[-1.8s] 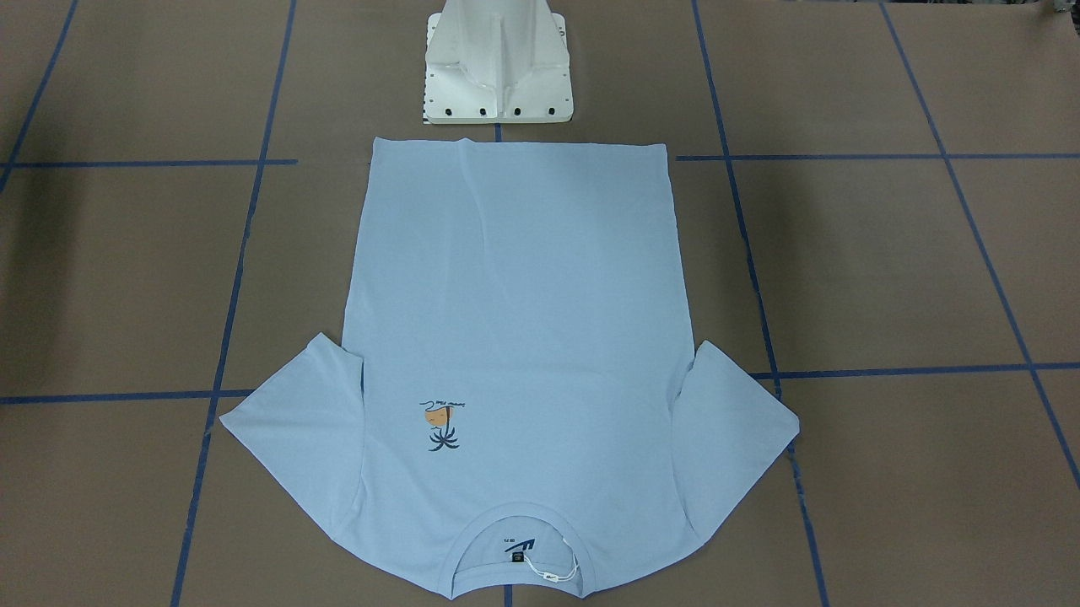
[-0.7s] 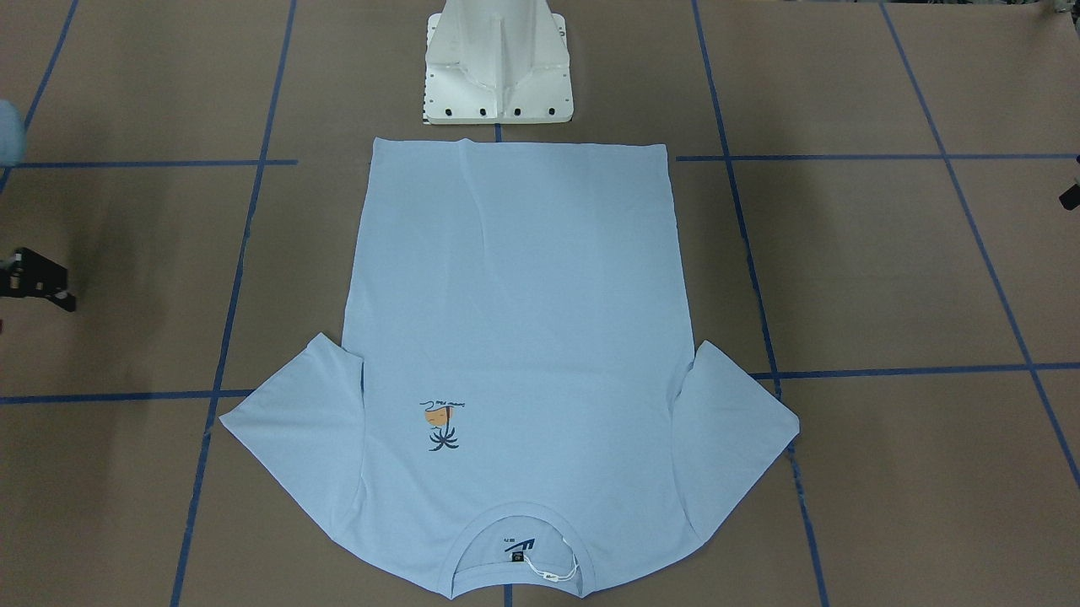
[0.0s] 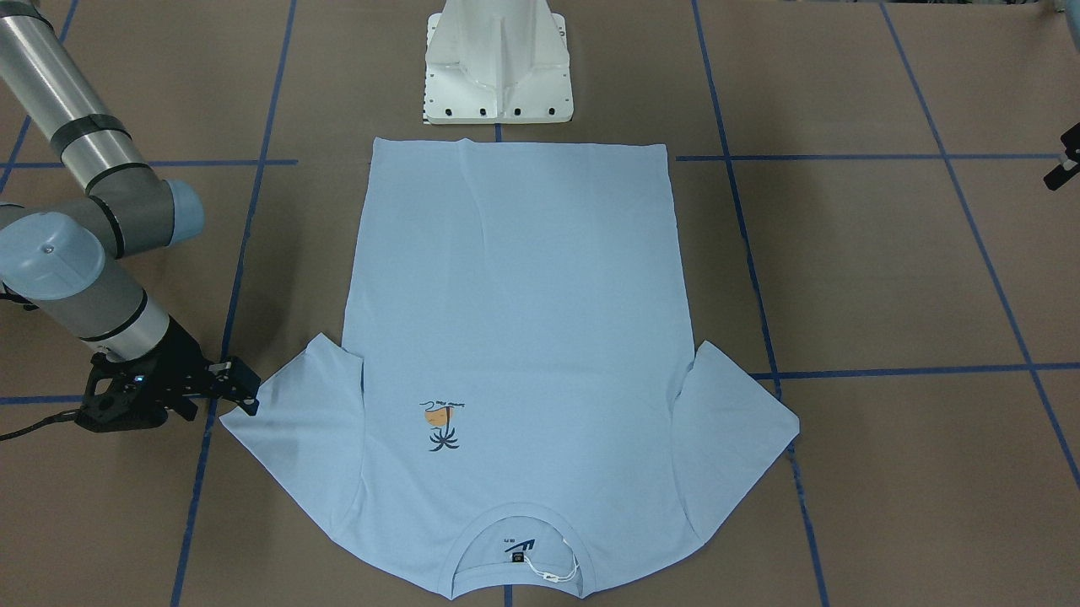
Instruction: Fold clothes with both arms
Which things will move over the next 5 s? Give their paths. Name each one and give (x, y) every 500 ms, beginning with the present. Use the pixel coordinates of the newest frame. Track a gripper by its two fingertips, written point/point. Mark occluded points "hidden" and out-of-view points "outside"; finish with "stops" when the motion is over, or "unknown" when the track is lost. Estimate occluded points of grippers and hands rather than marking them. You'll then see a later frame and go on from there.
robot's left gripper: outside/(1048, 187) outside/(1049, 187) outside/(1049, 186) outside/(1047, 182) outside/(1040, 187) (1012, 302)/(958, 289) (882, 379)/(828, 374) (862, 425)/(808, 422) (820, 431)/(785, 430) (797, 427)/(781, 427) (784, 428)/(782, 428)
robot's right gripper: (254, 409)/(195, 414) (246, 418)/(216, 420) (271, 418)/(271, 418) (397, 436)/(397, 436) (449, 446)/(435, 444) (531, 399)/(477, 391) (545, 312)/(495, 311) (502, 238)/(458, 245) (422, 249)/(382, 253) (405, 261)/(365, 264) (398, 267)/(359, 269)

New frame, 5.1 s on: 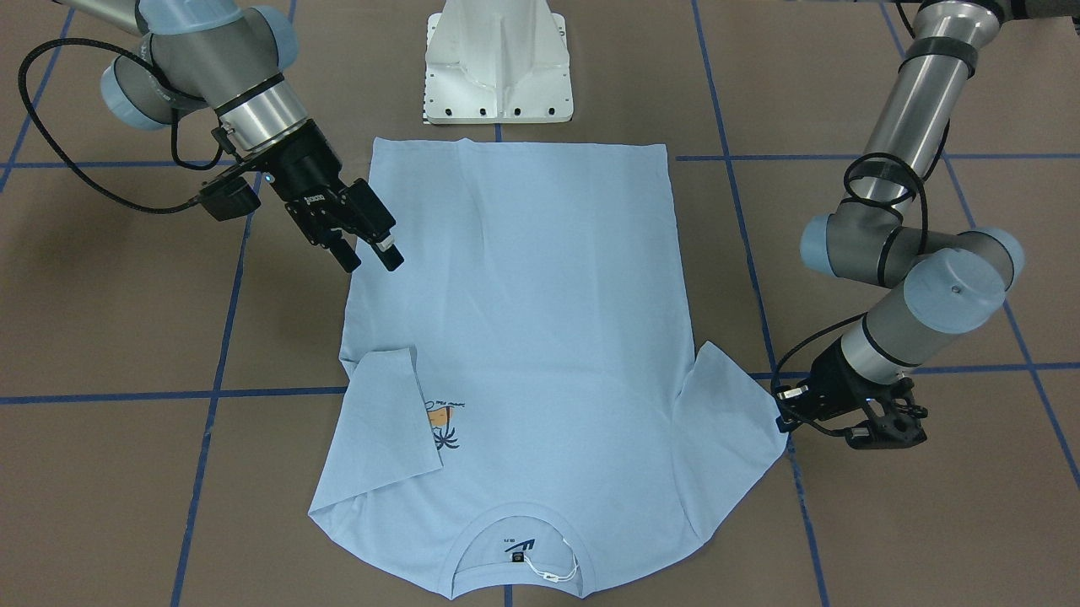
robot's left gripper: (781, 428)/(780, 428) (700, 418)/(699, 418) (648, 432)/(647, 432) (602, 380)/(570, 382) (621, 294)/(578, 287) (642, 259)/(599, 247) (645, 260)/(601, 248) (647, 261)/(603, 250) stops
robot's right gripper: (396, 269)/(356, 271) (350, 307)/(311, 304) (336, 319)/(295, 316) (362, 301)/(321, 298) (414, 229)/(373, 221) (399, 174)/(358, 160) (395, 157)/(355, 140) (388, 140)/(349, 122) (387, 137)/(351, 119) (387, 143)/(354, 127) (393, 149)/(366, 135)

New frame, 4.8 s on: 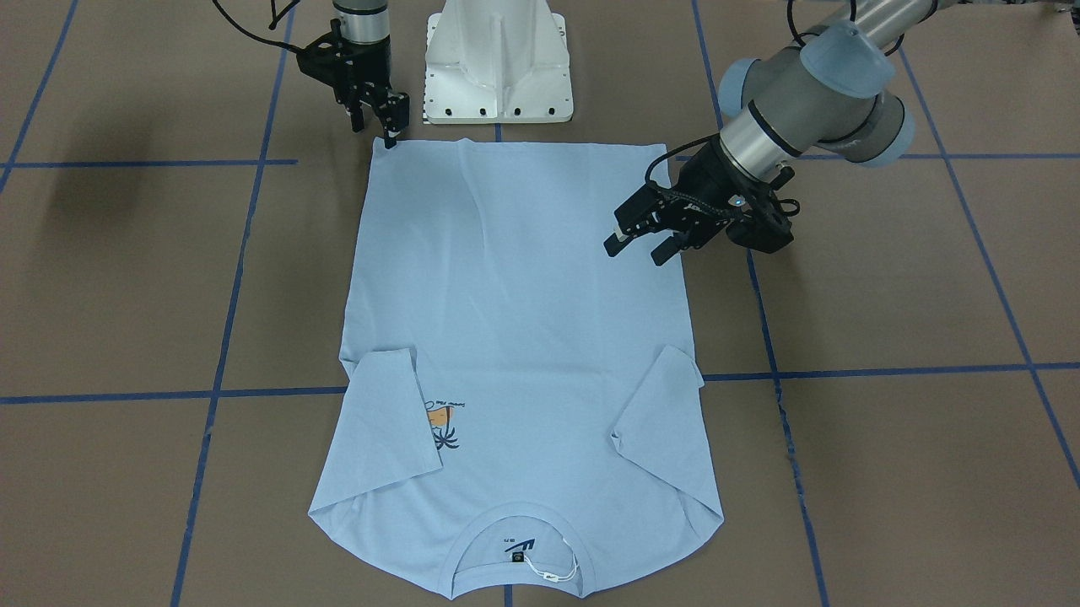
robot's left gripper: (651, 263)/(608, 253) (652, 264)/(609, 254) (652, 263)/(609, 253) (663, 229)/(624, 223) (677, 177)/(642, 181) (666, 158)/(637, 172) (662, 149)/(639, 161) (666, 148)/(644, 159) (653, 151)/(652, 152) (625, 146)/(625, 146) (610, 154)/(610, 154)
robot's right gripper: (391, 148)/(360, 132) (391, 151)/(370, 140) (381, 148)/(379, 147) (389, 143)/(389, 143) (392, 139)/(392, 138) (392, 138)/(392, 138) (392, 140)/(391, 140) (392, 141)/(391, 141) (391, 142)/(390, 142) (389, 146)/(389, 146) (386, 171)/(385, 170)

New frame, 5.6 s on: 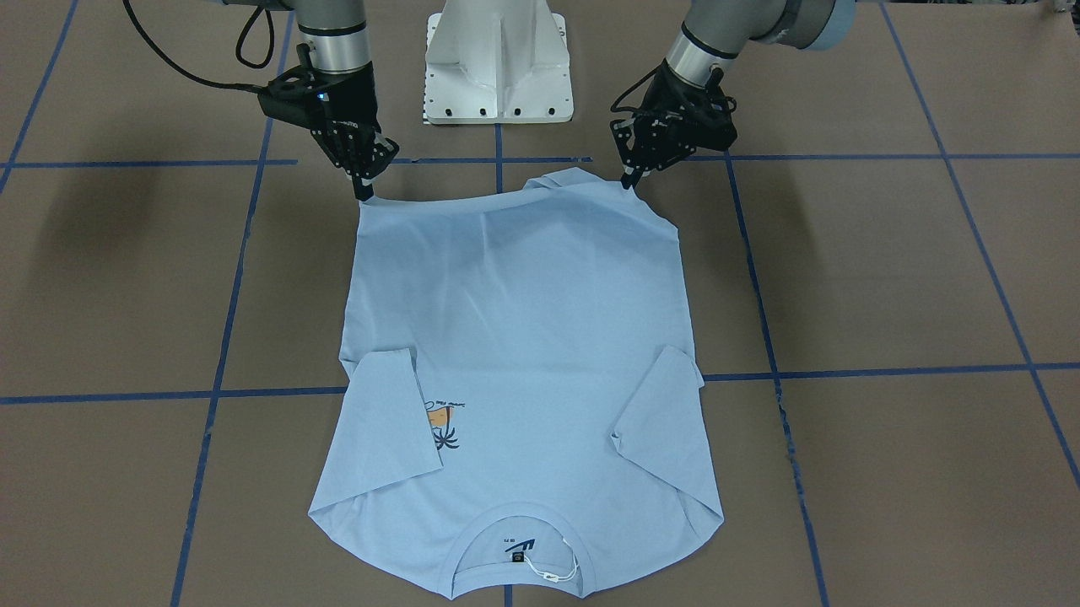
light blue T-shirt: (518, 386) (518, 404) (518, 422) (518, 437) (518, 440) (519, 444) (520, 448) stops
robot's left gripper: (625, 191)/(625, 191) (642, 267)/(641, 267) (693, 371)/(692, 371) (714, 439)/(714, 440) (713, 462)/(713, 462) (715, 471)/(715, 471) (717, 474)/(716, 474) (722, 476)/(721, 477) (739, 487)/(733, 489) (759, 489)/(736, 496) (756, 458)/(729, 463)
robot's right gripper: (365, 201)/(364, 201) (340, 258)/(339, 258) (321, 354)/(320, 354) (309, 419)/(308, 418) (314, 444)/(313, 444) (316, 470)/(315, 470) (315, 488)/(314, 488) (313, 491)/(313, 490) (326, 499)/(310, 490) (356, 484)/(302, 459) (353, 359)/(304, 338)

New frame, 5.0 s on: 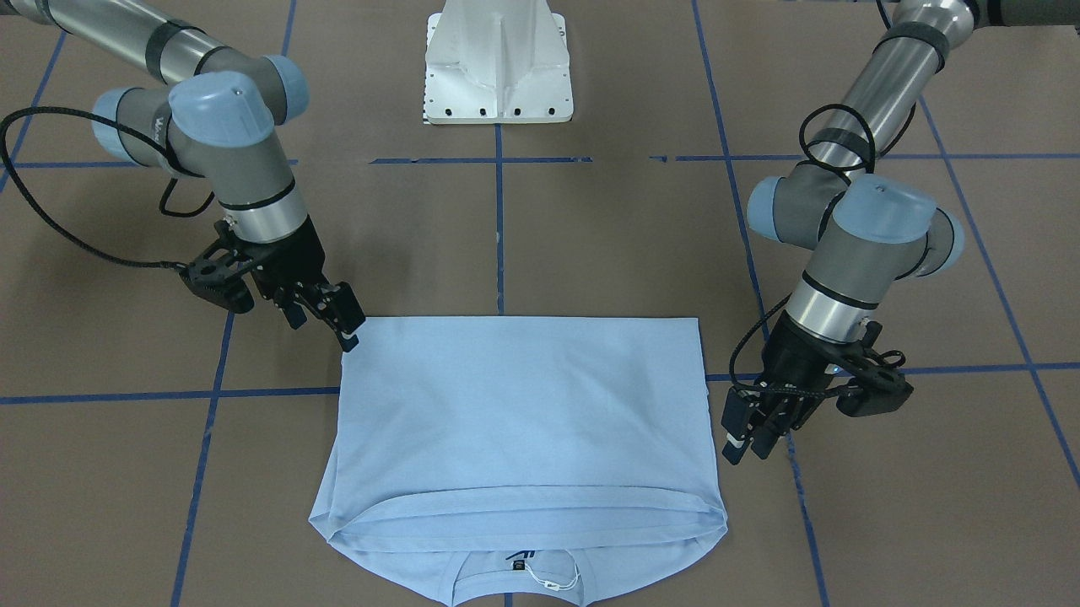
light blue T-shirt: (523, 452) (523, 452) (523, 452) (523, 452) (523, 452) (516, 440) (484, 388) (452, 336) (424, 286) (415, 246) (415, 246)
robot's left gripper: (756, 456)/(730, 461) (760, 446)/(734, 451) (758, 444)/(732, 448) (759, 444)/(732, 448) (758, 444)/(732, 448) (756, 442)/(728, 446) (754, 441)/(725, 445) (750, 438)/(719, 442) (688, 401)/(658, 402) (620, 347)/(593, 346) (604, 274)/(574, 278)
robot's right gripper: (351, 350)/(303, 328) (346, 312)/(309, 290) (365, 339)/(328, 315) (363, 344)/(330, 321) (364, 340)/(341, 325) (356, 331)/(355, 331) (351, 309)/(351, 309) (335, 216)/(335, 215) (345, 104)/(344, 104) (362, 66)/(345, 62) (363, 110)/(317, 97)

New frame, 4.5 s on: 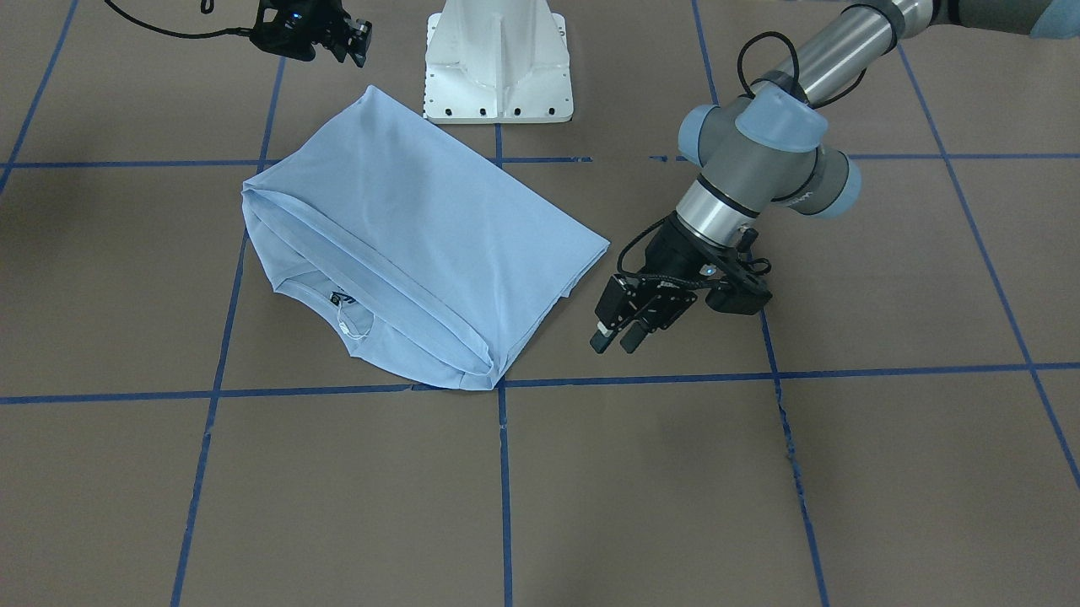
light blue T-shirt: (415, 246) (415, 246) (415, 246) (415, 246) (415, 246) (415, 246) (421, 250) (438, 260) (454, 269) (479, 301) (496, 327)
robot's left gripper: (622, 348)/(594, 348) (604, 275)/(574, 279) (603, 256)/(575, 267) (599, 245)/(572, 257) (604, 242)/(579, 255) (605, 242)/(581, 255) (604, 241)/(583, 252) (594, 247)/(594, 248) (623, 276)/(622, 276) (653, 371)/(653, 371) (634, 475)/(634, 475)
robot's right gripper: (362, 65)/(346, 61) (363, 109)/(318, 96) (378, 174)/(335, 160) (377, 190)/(334, 174) (376, 195)/(333, 178) (378, 194)/(335, 178) (382, 196)/(340, 180) (386, 207)/(343, 189) (392, 207)/(349, 190) (411, 199)/(368, 186) (416, 200)/(373, 188)

